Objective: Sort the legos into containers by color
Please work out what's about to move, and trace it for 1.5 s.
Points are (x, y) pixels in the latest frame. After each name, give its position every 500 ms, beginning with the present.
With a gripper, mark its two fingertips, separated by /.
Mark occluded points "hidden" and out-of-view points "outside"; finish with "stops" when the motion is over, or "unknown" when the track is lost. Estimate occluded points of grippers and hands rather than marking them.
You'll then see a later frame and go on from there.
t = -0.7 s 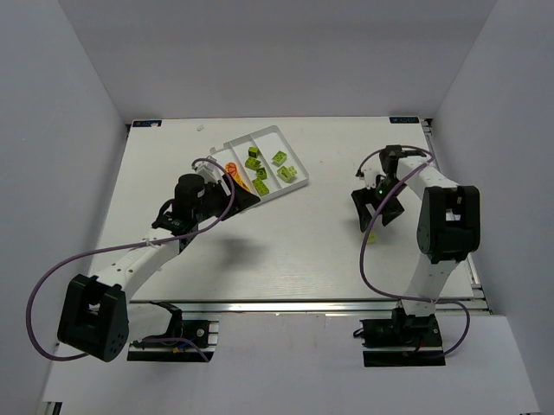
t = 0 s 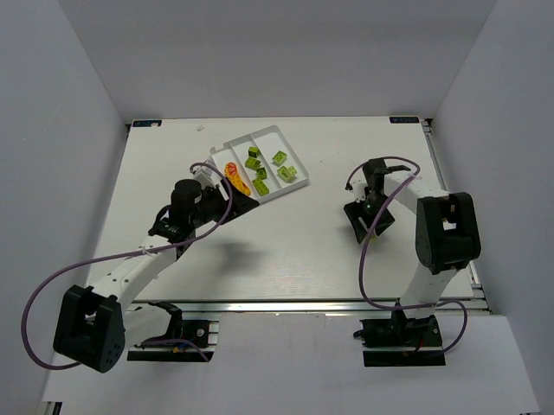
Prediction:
robot's left gripper: (245, 209)/(258, 202) (239, 209)/(252, 203) (228, 211)/(243, 204) (223, 211)/(237, 202)
robot's right gripper: (360, 242)/(377, 234) (358, 229)/(366, 225) (279, 158)/(286, 153) (273, 166)/(290, 154)

